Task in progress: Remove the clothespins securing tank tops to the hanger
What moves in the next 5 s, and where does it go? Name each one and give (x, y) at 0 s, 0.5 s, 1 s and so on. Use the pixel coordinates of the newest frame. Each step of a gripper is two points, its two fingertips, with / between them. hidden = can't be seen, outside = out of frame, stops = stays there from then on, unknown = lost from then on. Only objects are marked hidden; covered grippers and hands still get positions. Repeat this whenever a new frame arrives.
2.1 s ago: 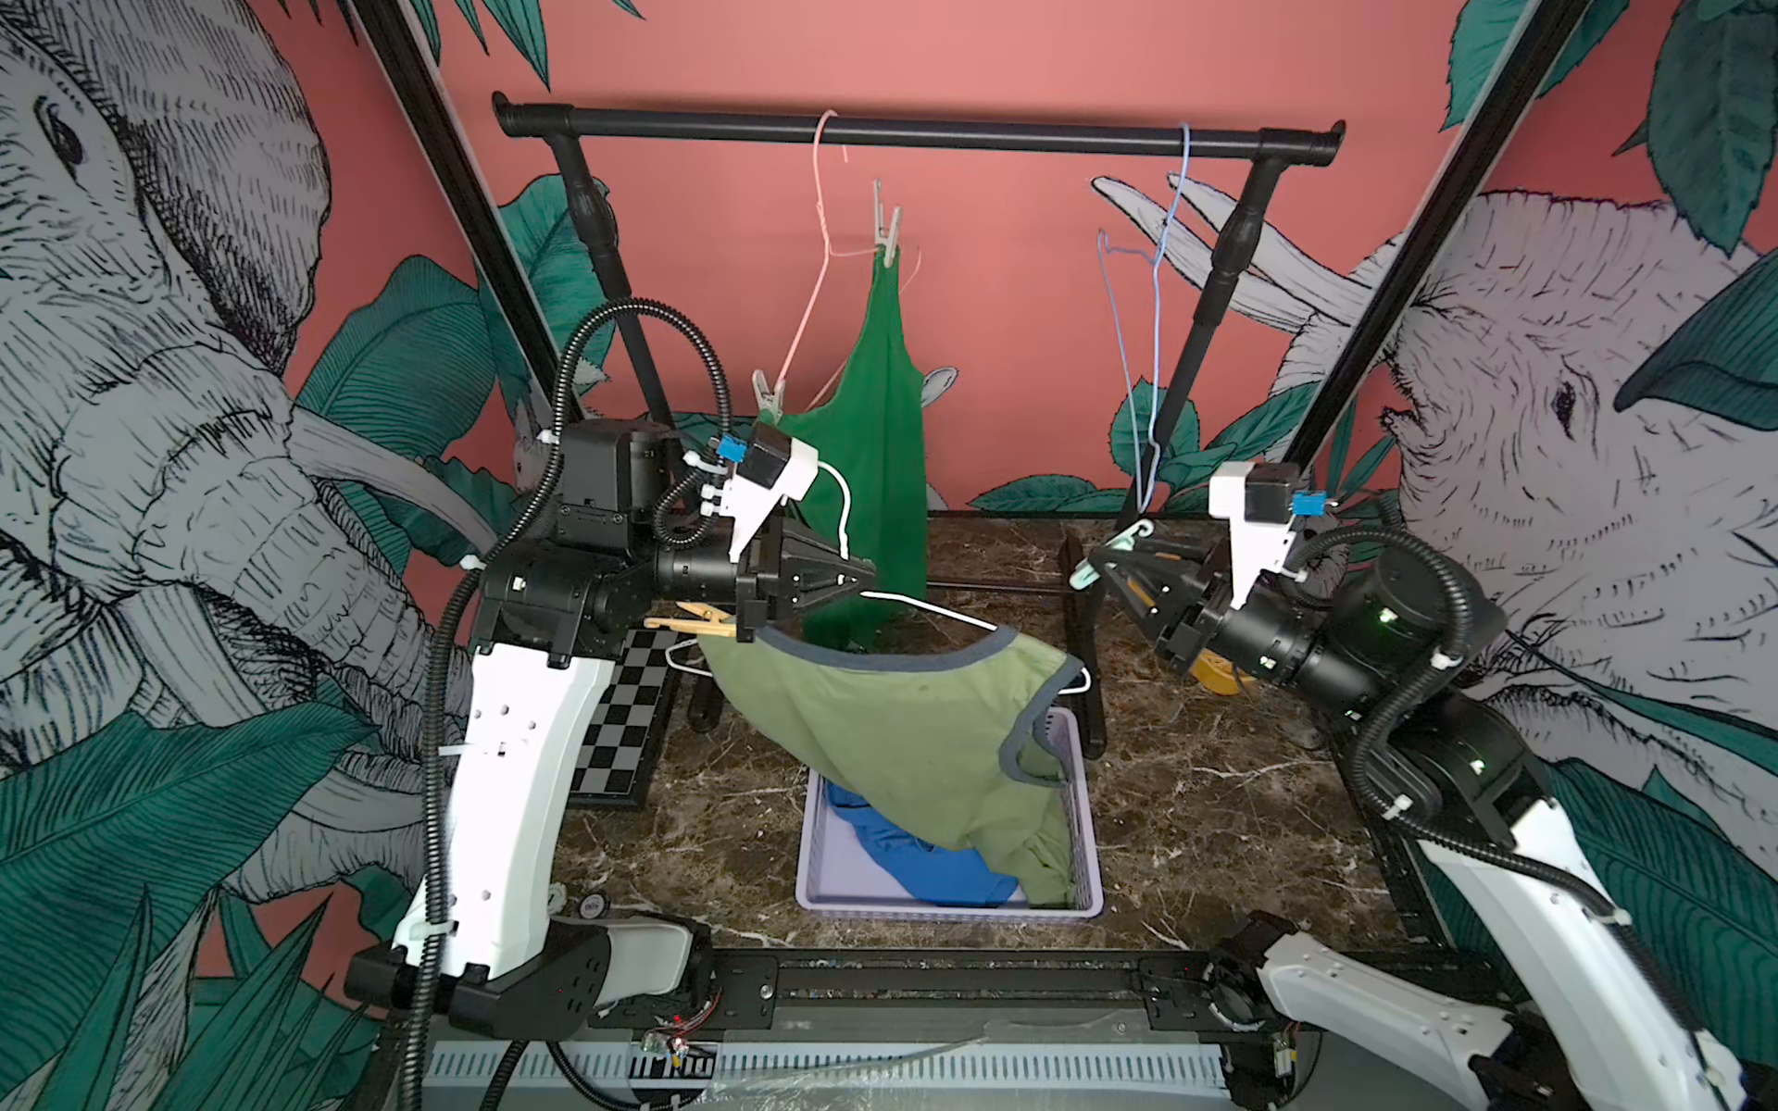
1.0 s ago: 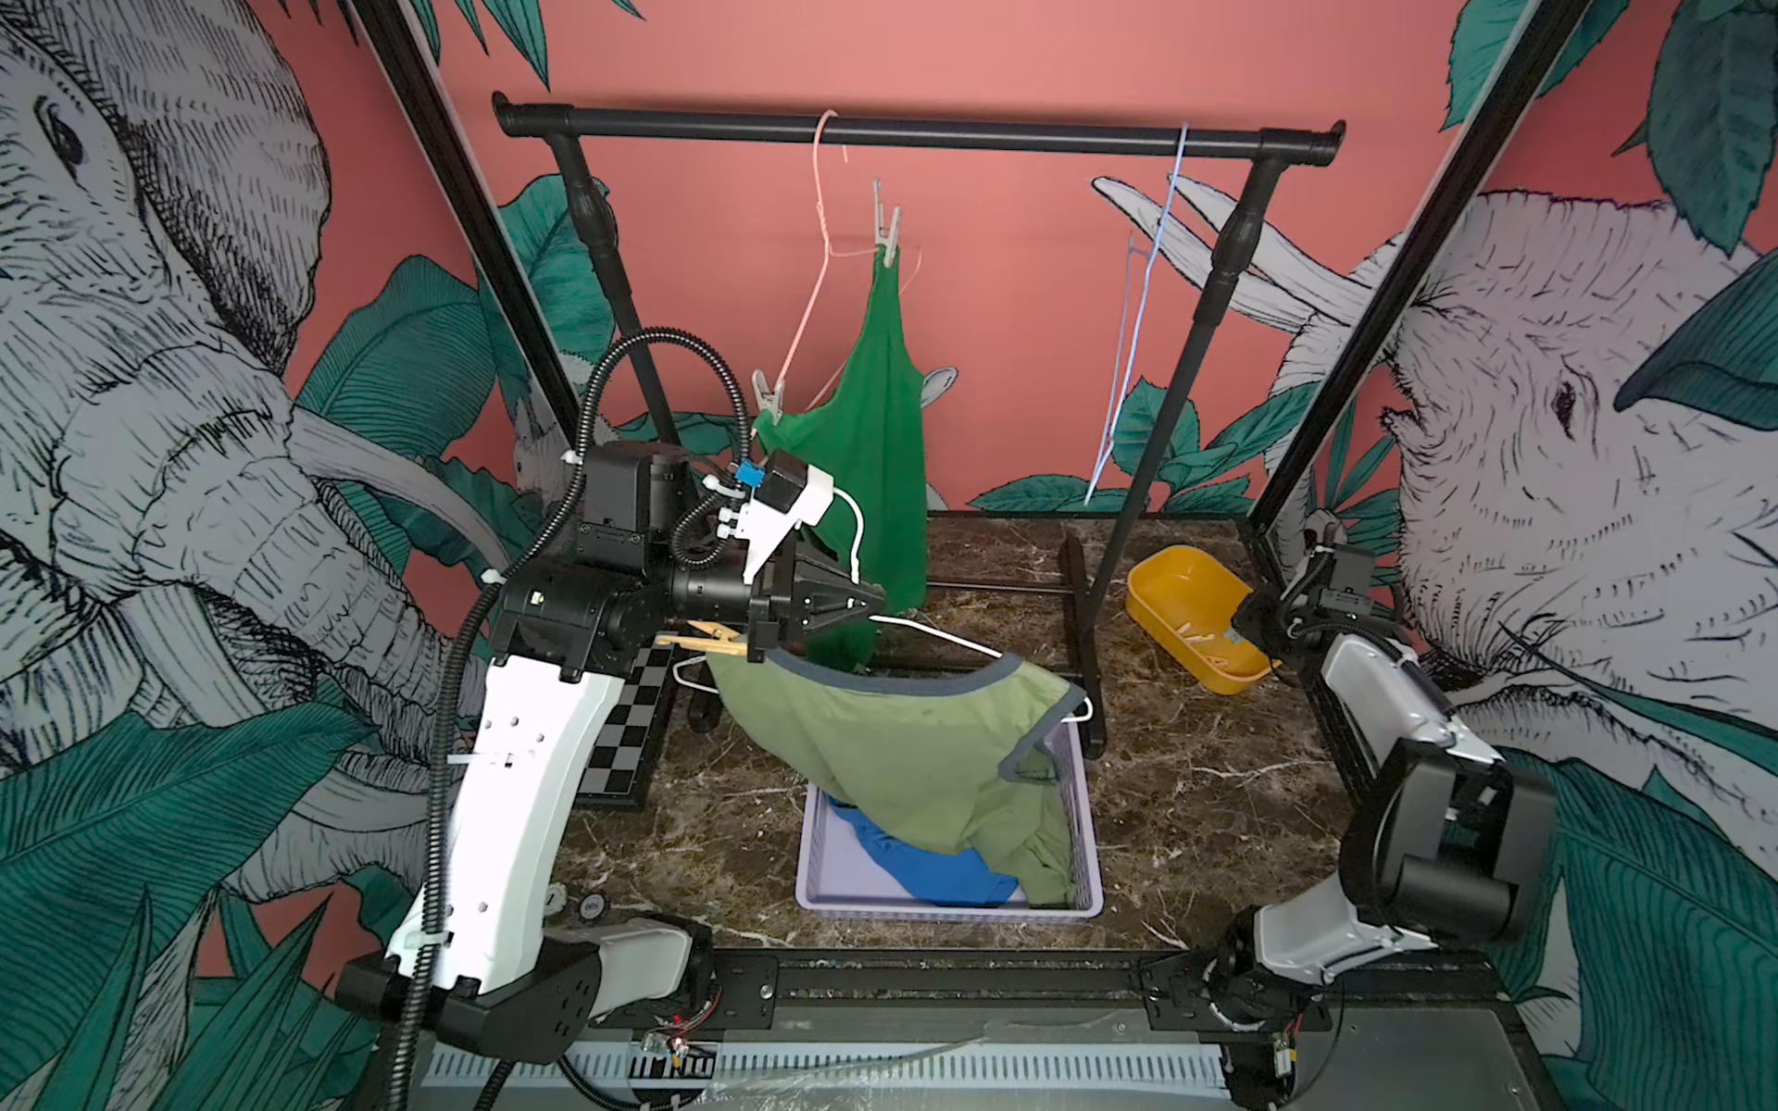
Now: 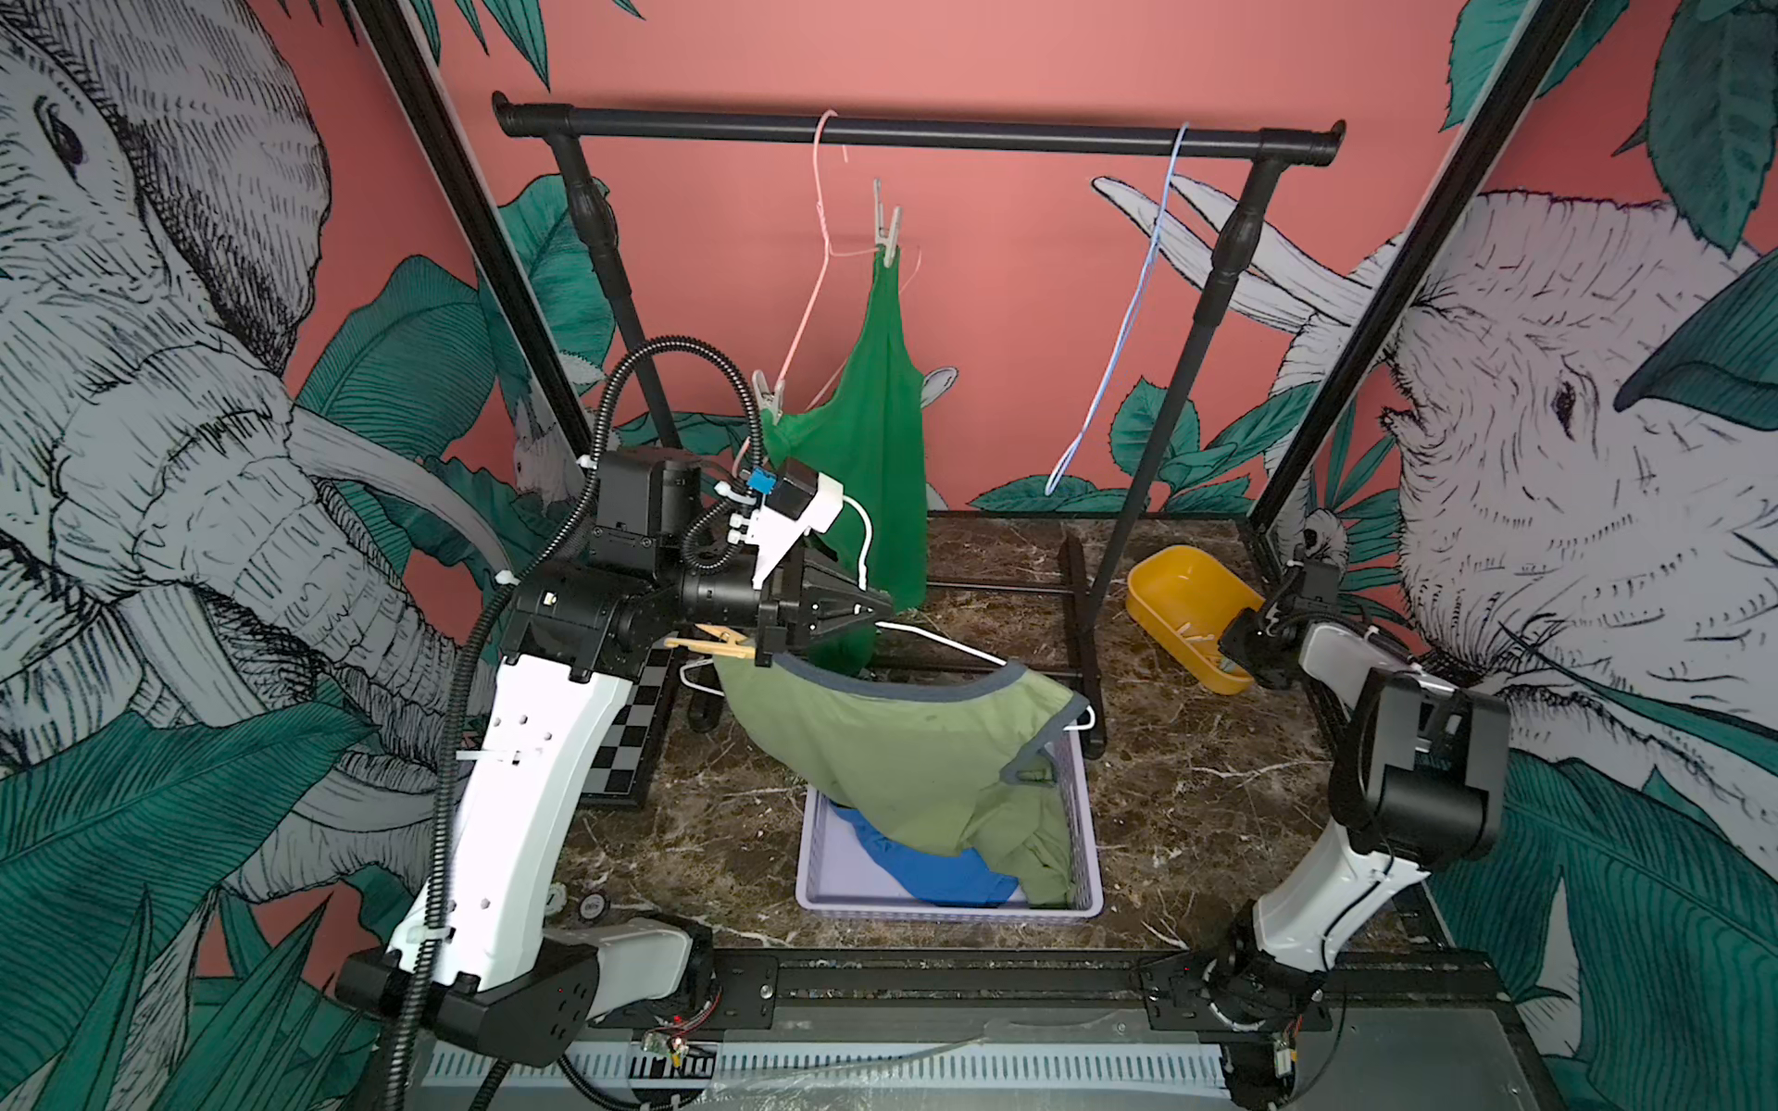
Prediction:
orange clothespin: (711, 642) (714, 636) (737, 625) (742, 628) (748, 631) (765, 633) (781, 635) (803, 642) (842, 660) (854, 647) (847, 646)
white wire hanger: (878, 642) (881, 636) (896, 632) (903, 640) (910, 647) (929, 645) (948, 643) (971, 645) (1003, 660) stops
olive green tank top: (922, 761) (925, 758) (934, 753) (936, 757) (938, 761) (948, 759) (959, 757) (973, 757) (999, 763) stops
left gripper: (892, 600)/(892, 611) (892, 592)/(892, 603) (910, 584)/(910, 595) (915, 590)/(915, 602) (916, 595)/(916, 612) (900, 587)/(901, 630) (883, 579)/(885, 649) (863, 579)/(866, 672) (837, 604)/(843, 704) (843, 600)/(850, 693) (850, 601)/(858, 672)
right gripper: (1225, 628)/(1222, 653) (1250, 603)/(1242, 628) (1153, 577)/(1143, 593) (1000, 539)/(996, 566) (922, 532)/(917, 564) (934, 541)/(931, 565) (946, 549)/(945, 566) (965, 560)/(965, 572) (1005, 579)/(1005, 590) (1021, 571)/(1021, 582) (1014, 567)/(1014, 578)

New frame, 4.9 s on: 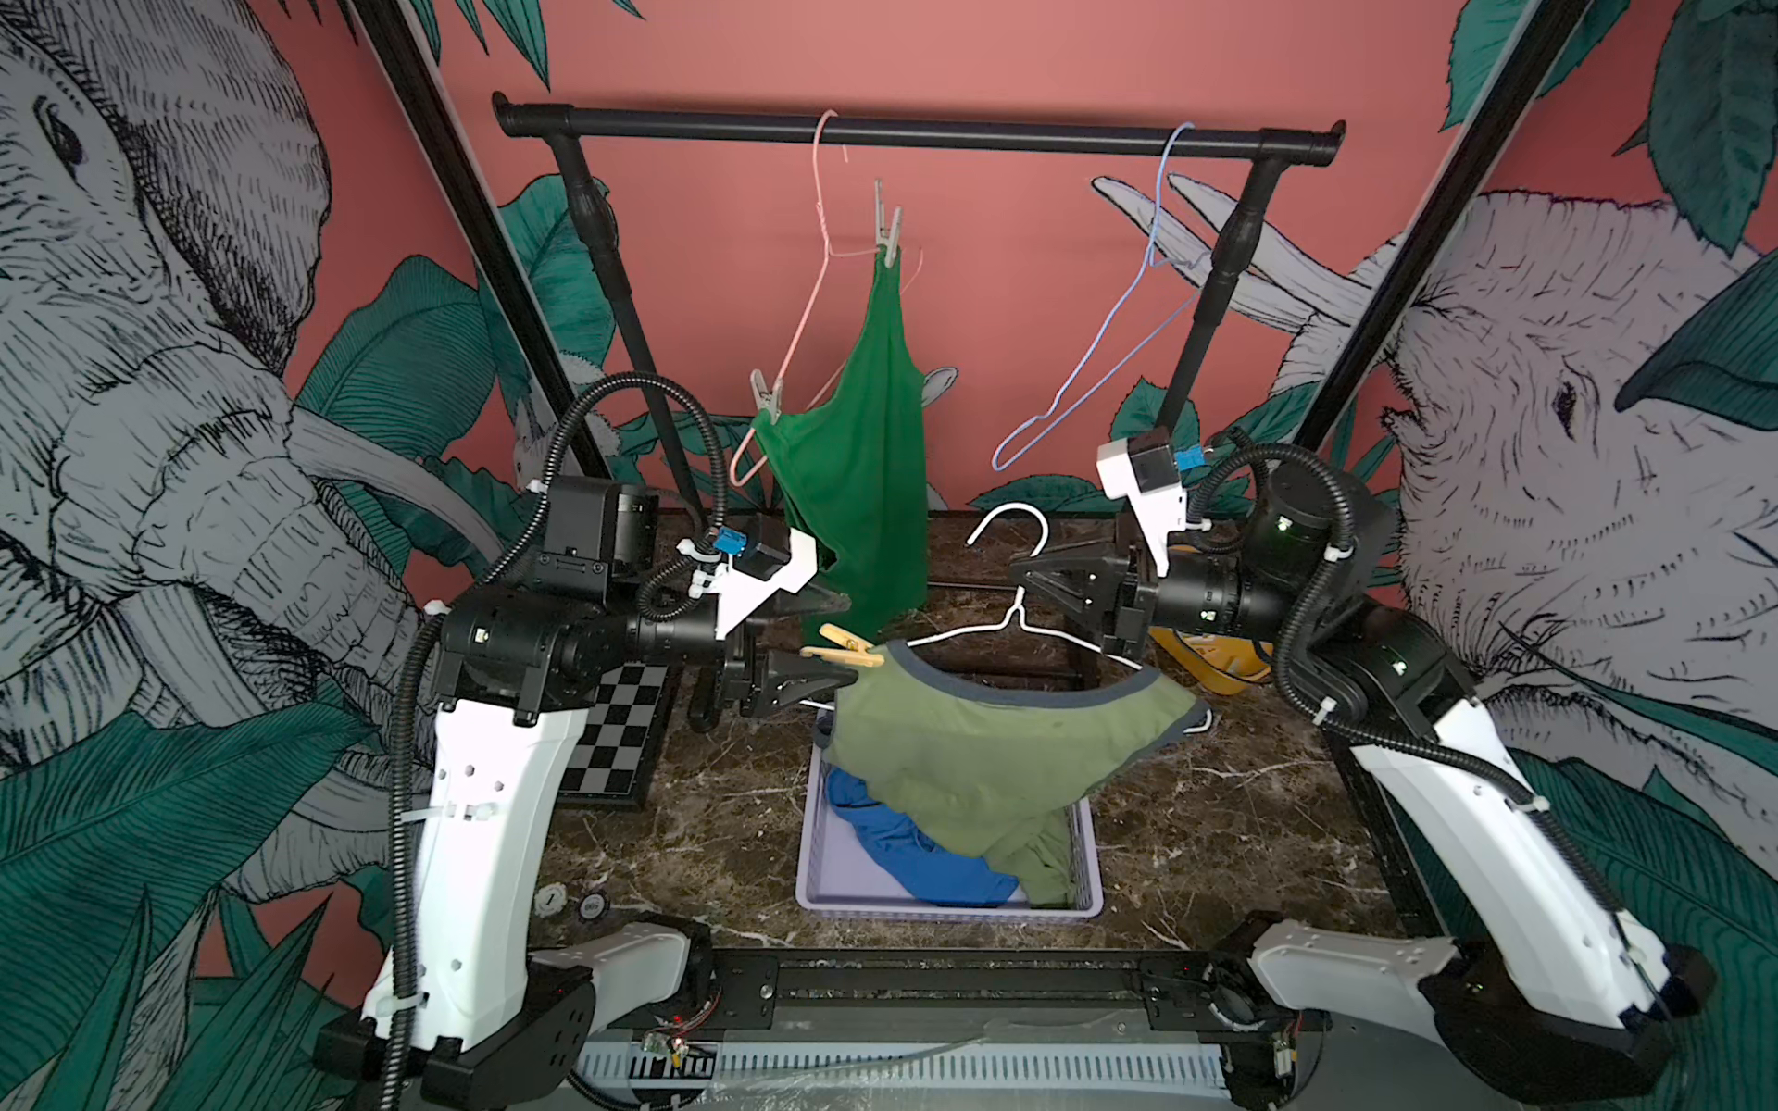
orange clothespin: (847, 647) (846, 644) (845, 640) (845, 627) (851, 623) (864, 618) (872, 607) (876, 596) stops
white wire hanger: (1011, 650) (1007, 652) (1002, 655) (978, 682) (952, 728) (938, 765) (933, 779) stops
olive green tank top: (1000, 758) (998, 761) (996, 763) (983, 775) (963, 793) (952, 803) stops
left gripper: (850, 600)/(858, 675) (850, 607)/(856, 660) (850, 614)/(854, 645) (850, 605)/(855, 627) (855, 599)/(861, 621) (867, 593)/(871, 615) (876, 583)/(878, 604) (883, 573)/(884, 593) (887, 567)/(886, 595) (888, 563)/(885, 606) (889, 558)/(883, 617)
right gripper: (1014, 567)/(1014, 578) (1012, 570)/(1012, 581) (1009, 574)/(1009, 585) (982, 600)/(982, 611) (944, 648)/(944, 659) (927, 686)/(929, 700) (918, 659)/(920, 682) (907, 595)/(908, 629) (900, 574)/(901, 608) (896, 581)/(898, 607) (892, 589)/(895, 605)

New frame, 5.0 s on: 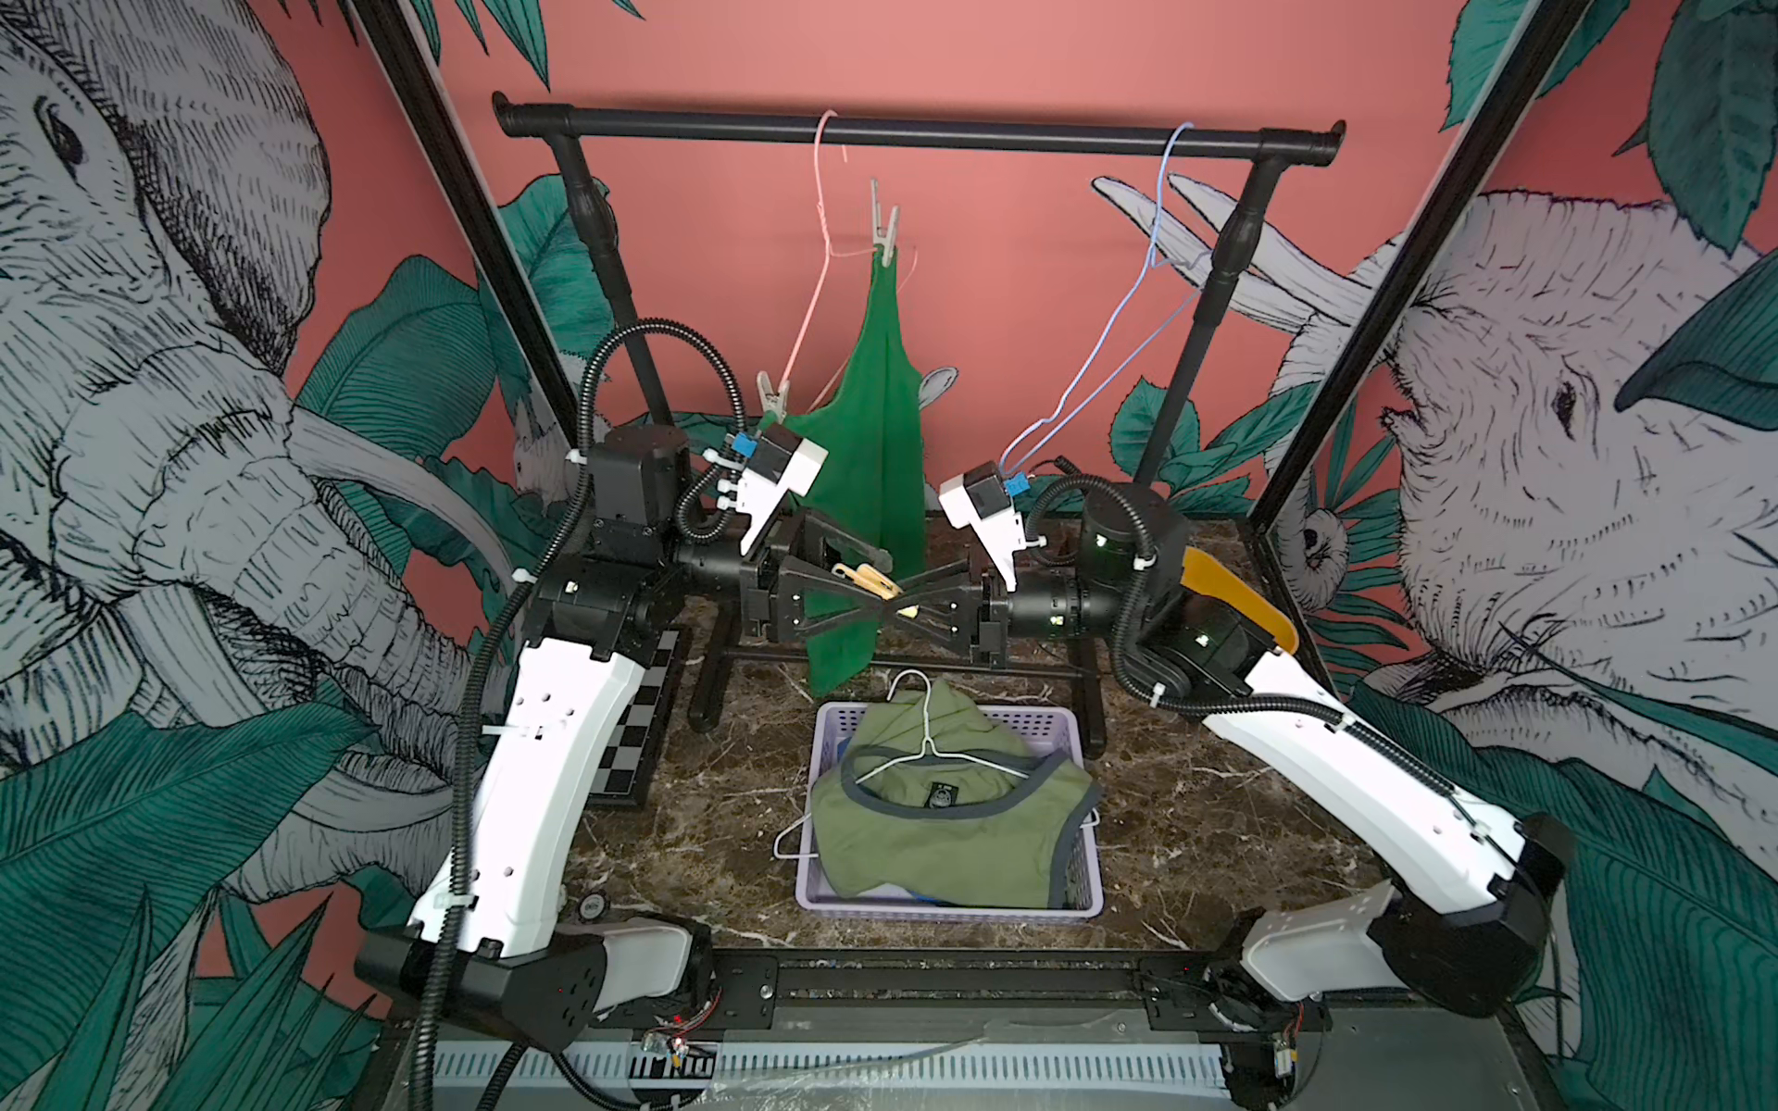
orange clothespin: (875, 589) (978, 614) (1081, 639) (1211, 633) (1222, 650) stops
left gripper: (889, 558)/(883, 617) (882, 551)/(879, 610) (875, 544)/(875, 603) (870, 586)/(875, 647) (858, 628)/(864, 689) (856, 642)/(864, 706) (850, 653)/(861, 719) stops
right gripper: (892, 589)/(895, 605) (989, 621)/(992, 636) (1086, 653)/(1089, 667) (1203, 617)/(1206, 633) (1220, 630)/(1220, 647) (1217, 628)/(1217, 650) (1220, 625)/(1217, 647) (1018, 691)/(1018, 713) (937, 739)/(943, 757) (924, 740)/(932, 756) (922, 744)/(929, 757)

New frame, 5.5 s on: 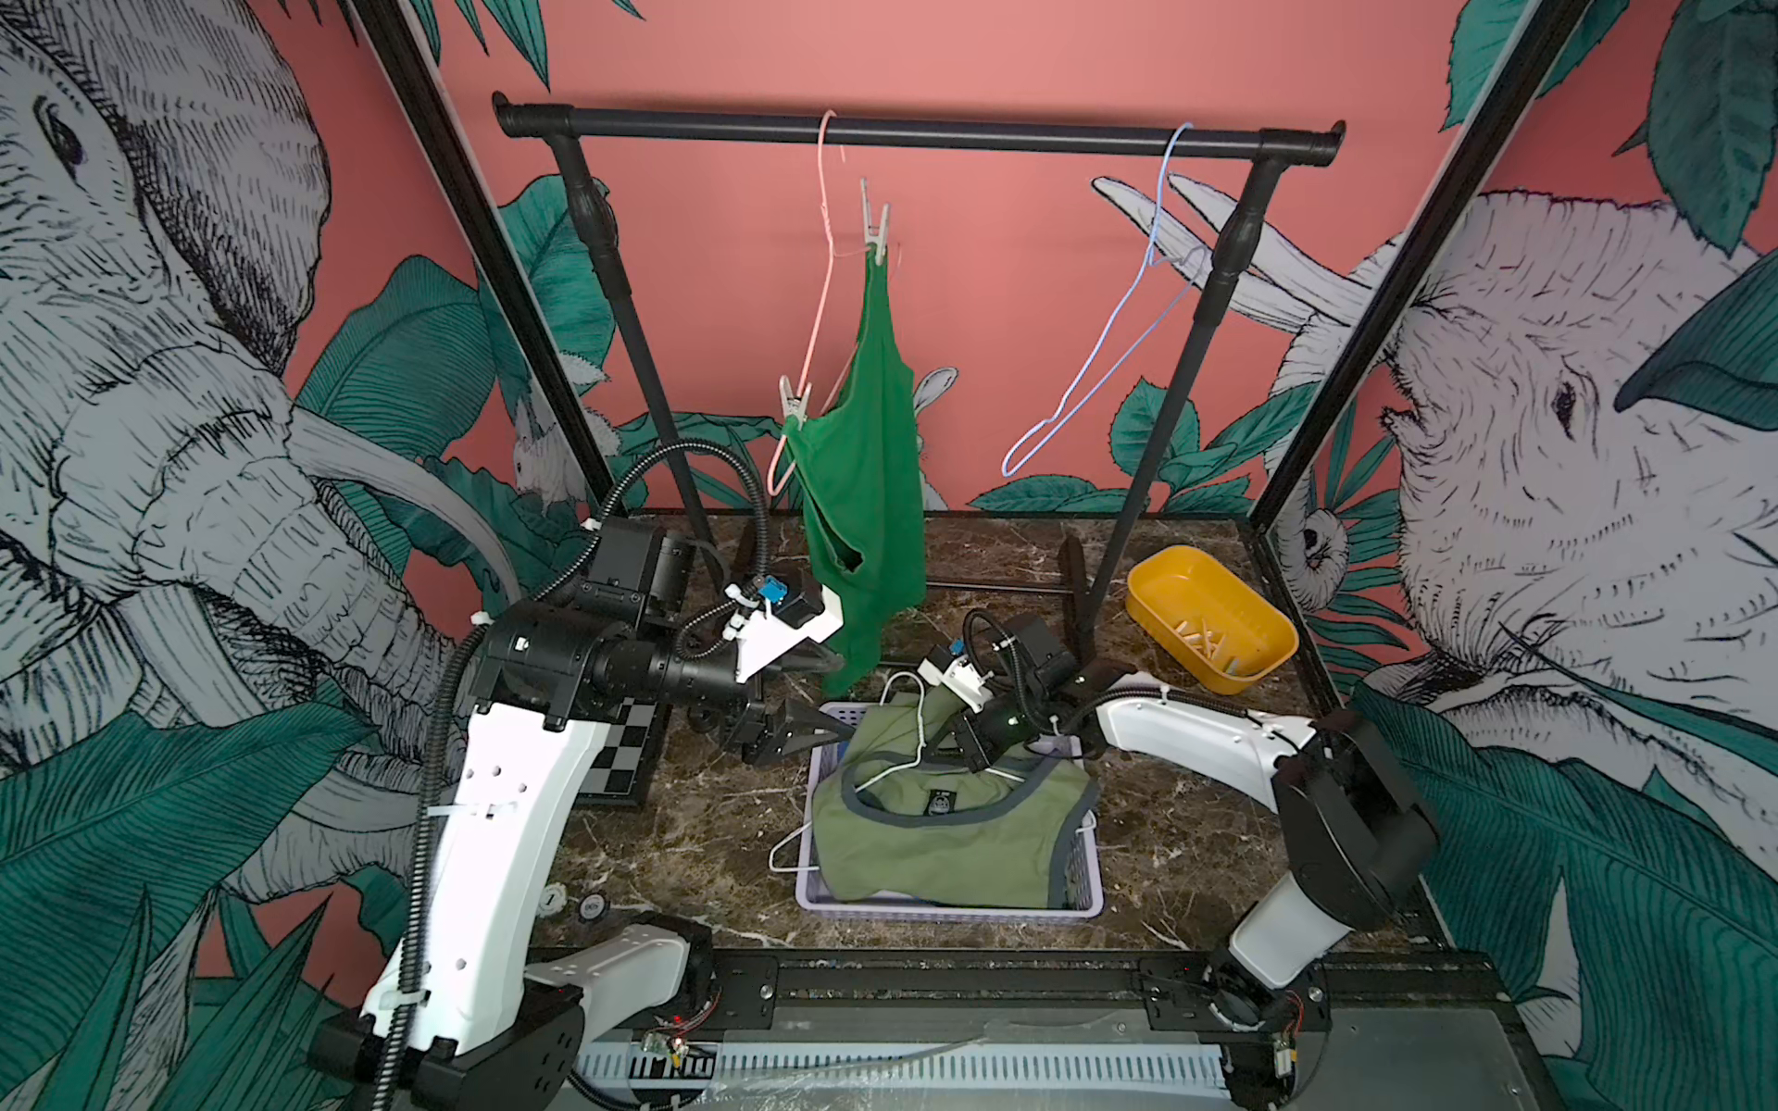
white wire hanger: (928, 786) (954, 762) (979, 731) (987, 715) (963, 710) (938, 708) (930, 706) (932, 710) (956, 710) (985, 709) (995, 699)
left gripper: (842, 661)/(853, 728) (836, 664)/(851, 723) (830, 672)/(845, 717) (831, 673)/(841, 698) stops
right gripper: (920, 747)/(925, 758) (948, 723)/(952, 734) (982, 694)/(983, 705) (1000, 676)/(1000, 687) (972, 669)/(972, 680) (947, 666)/(947, 677) (945, 662)/(945, 673) (951, 665)/(951, 676) (977, 668)/(976, 679) (1009, 671)/(1007, 682) (1021, 662)/(1017, 673)

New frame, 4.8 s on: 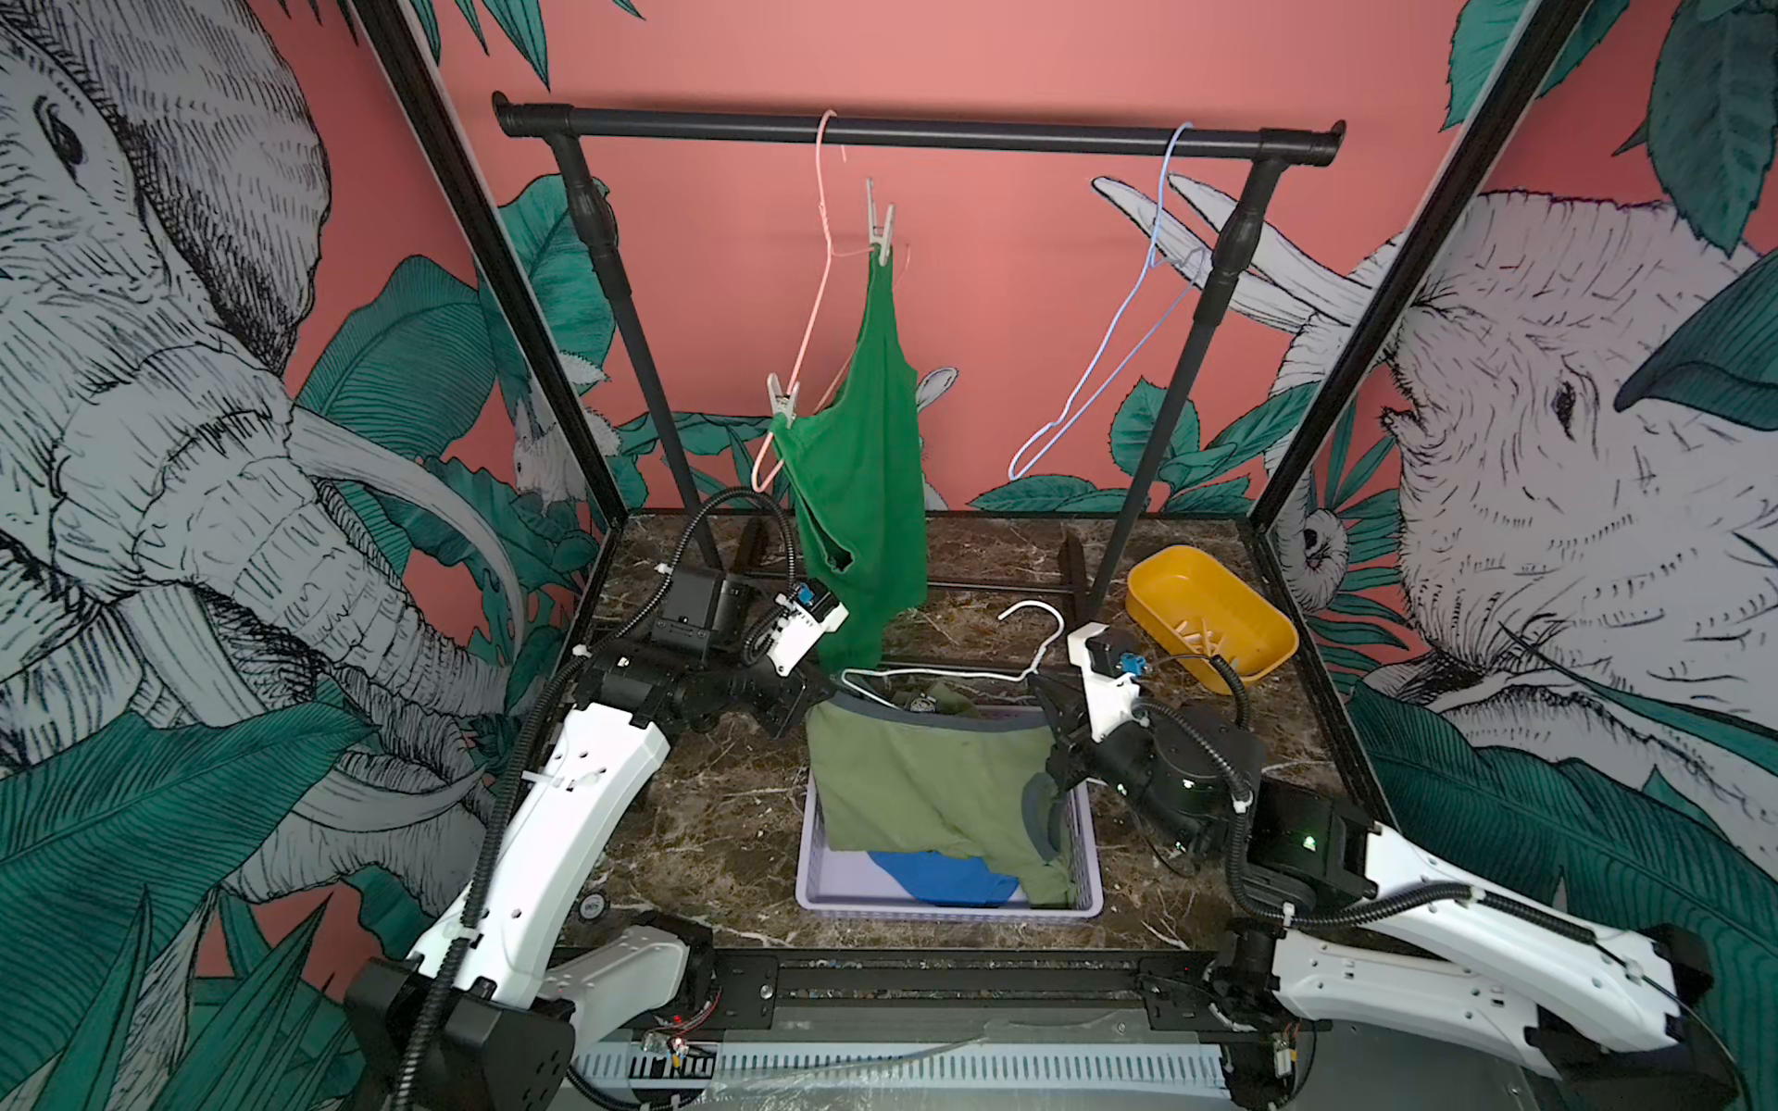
white wire hanger: (1003, 708) (984, 686) (964, 663) (951, 643) (945, 627) (966, 617) (1009, 623) (1039, 600) (1037, 598) (1028, 603) (992, 621)
left gripper: (831, 686)/(839, 697) (835, 700)/(843, 711) (839, 714)/(848, 725) (844, 720)/(851, 740) (850, 714)/(854, 757) (845, 711)/(852, 774) (835, 689)/(843, 771) (842, 592)/(855, 674) (845, 551)/(866, 625) (845, 528)/(875, 594) (849, 580)/(867, 621)
right gripper: (1028, 672)/(1025, 683) (1010, 648)/(1006, 658) (992, 623)/(987, 632) (980, 602)/(974, 610) (977, 585)/(971, 593) (1001, 577)/(996, 585) (1047, 584)/(1042, 593) (1085, 562)/(1079, 572) (1076, 554)/(1070, 565) (1056, 553)/(1050, 564) (1009, 576)/(1007, 587)

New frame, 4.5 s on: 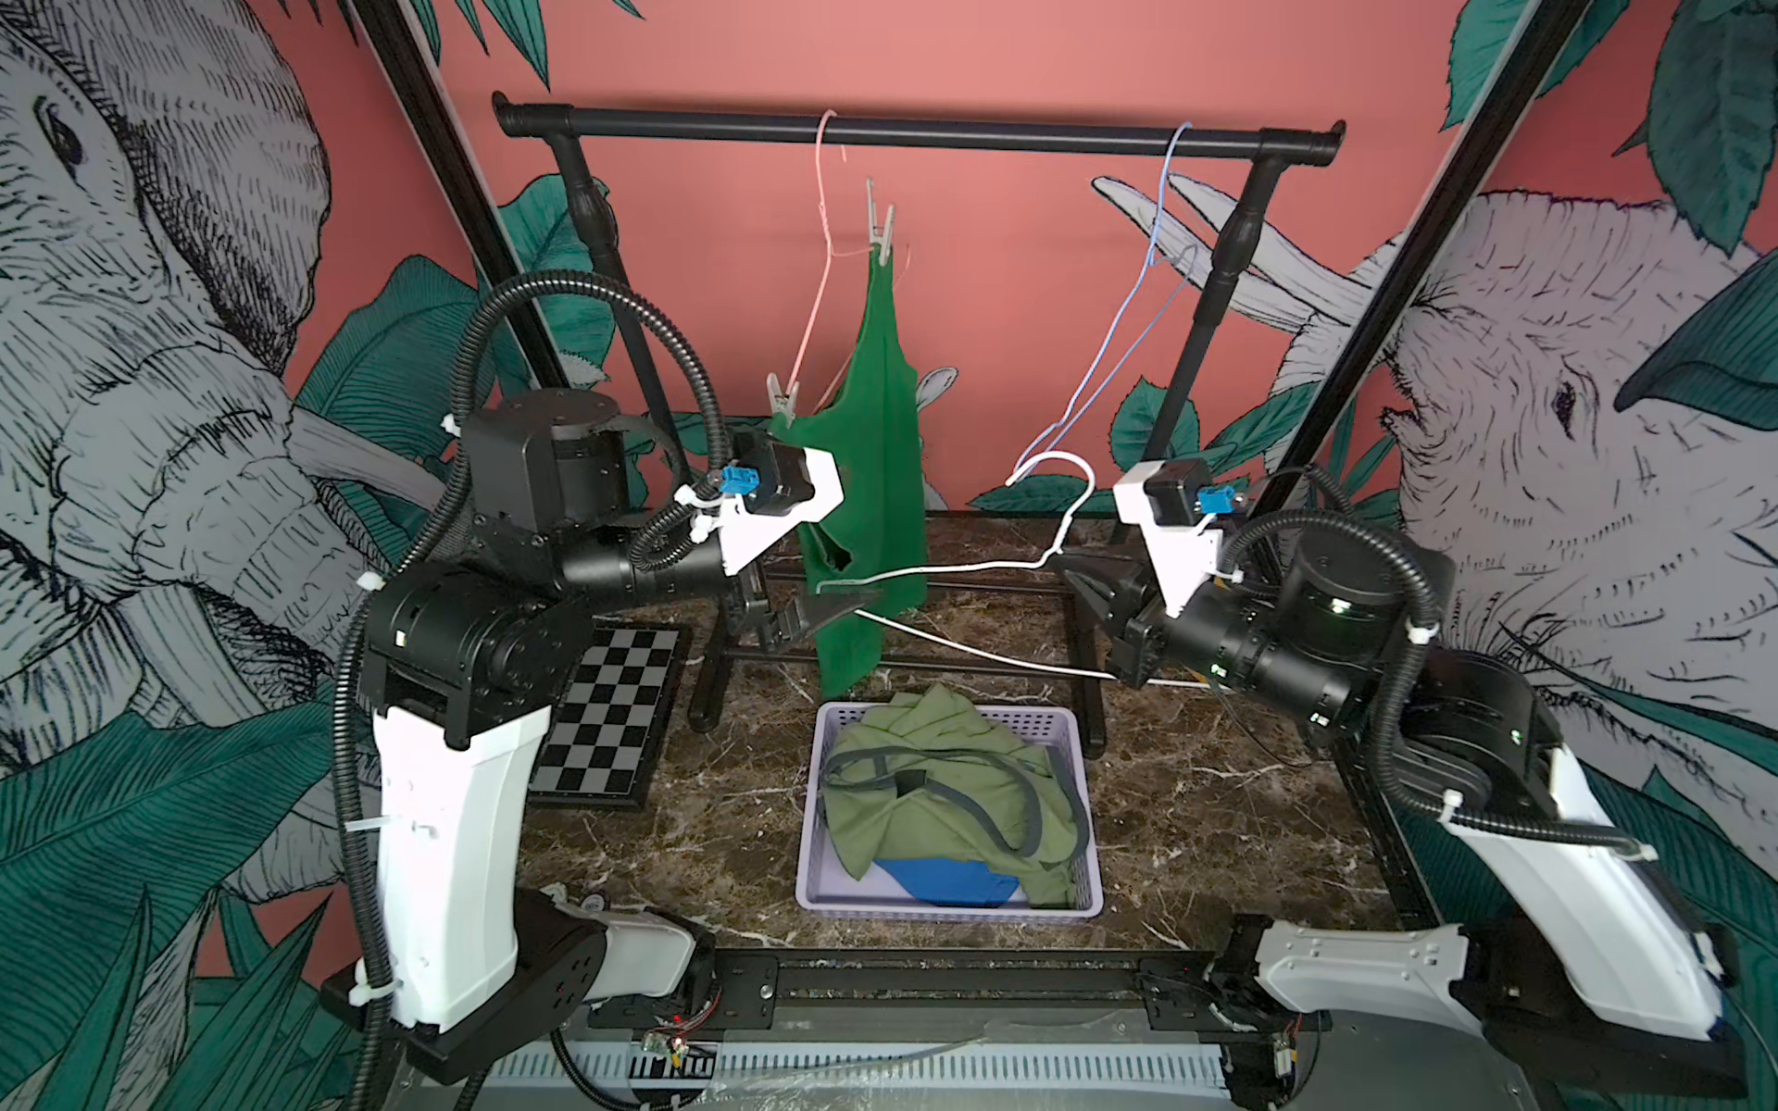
white wire hanger: (1028, 603) (992, 621) (959, 647) (940, 689) (946, 691) (945, 693) (945, 692) (949, 689) (960, 680) (996, 653) (1023, 557)
left gripper: (845, 528)/(875, 594) (849, 580)/(867, 621) (851, 632)/(858, 651) (840, 672)/(846, 689) (834, 674)/(840, 691) (825, 677)/(831, 693) (828, 669)/(834, 688) (836, 658)/(841, 679) (829, 639)/(838, 669) (768, 586)/(793, 655) (788, 571)/(804, 651)
right gripper: (1056, 553)/(1050, 564) (1009, 576)/(1007, 587) (990, 591)/(985, 616) (1064, 588)/(1038, 668) (1078, 637)/(1058, 714) (1082, 667)/(1066, 740) (1081, 679)/(1066, 740) (1081, 694)/(1068, 741) (1088, 705)/(1078, 740) (1126, 705)/(1117, 730) (1131, 655)/(1122, 674)

